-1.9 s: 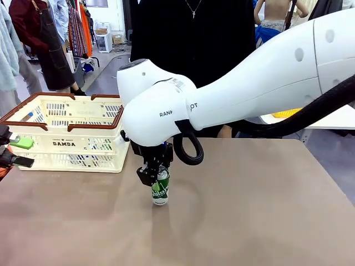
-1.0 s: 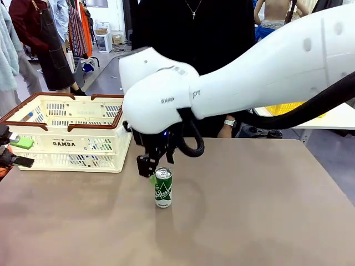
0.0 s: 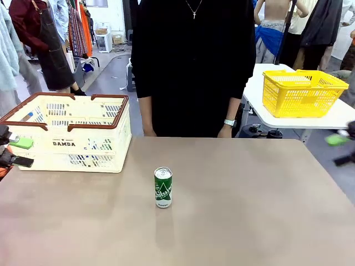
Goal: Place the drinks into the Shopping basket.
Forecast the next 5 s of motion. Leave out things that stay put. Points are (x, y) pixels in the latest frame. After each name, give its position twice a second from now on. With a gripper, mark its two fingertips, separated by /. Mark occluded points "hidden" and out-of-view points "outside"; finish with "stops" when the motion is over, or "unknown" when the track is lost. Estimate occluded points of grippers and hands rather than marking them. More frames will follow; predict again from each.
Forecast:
green and white soda can: (163, 187) (163, 187) (163, 187) (163, 187) (163, 187) (163, 187) (163, 187) (163, 187) (148, 172) (110, 135) (73, 98)
robot's left gripper: (30, 146)/(32, 163) (30, 146)/(32, 163) (32, 146)/(33, 162) (139, 127)/(117, 135) (166, 149)/(137, 147) (177, 164)/(149, 163) (175, 178)/(148, 175) (176, 186)/(150, 181) (173, 186)/(156, 182) (171, 181)/(155, 177) (111, 104)/(93, 103)
robot's right gripper: (332, 162)/(326, 142) (341, 170)/(346, 145) (346, 170)/(351, 146) stops

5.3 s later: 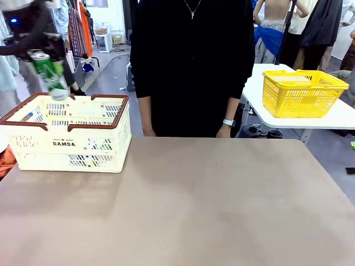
green and white soda can: (50, 76) (35, 88) (28, 97) (36, 104) (45, 122) (54, 140) (55, 151) (52, 156) stops
robot's left gripper: (59, 74)/(41, 73) (33, 92)/(15, 91) (35, 92)/(17, 91) (46, 102)/(31, 100) (57, 123)/(44, 122) (60, 131)/(46, 129) (62, 124)/(40, 122) (60, 104)/(39, 106) (18, 97)/(19, 115) outside/(2, 147) outside/(0, 143)

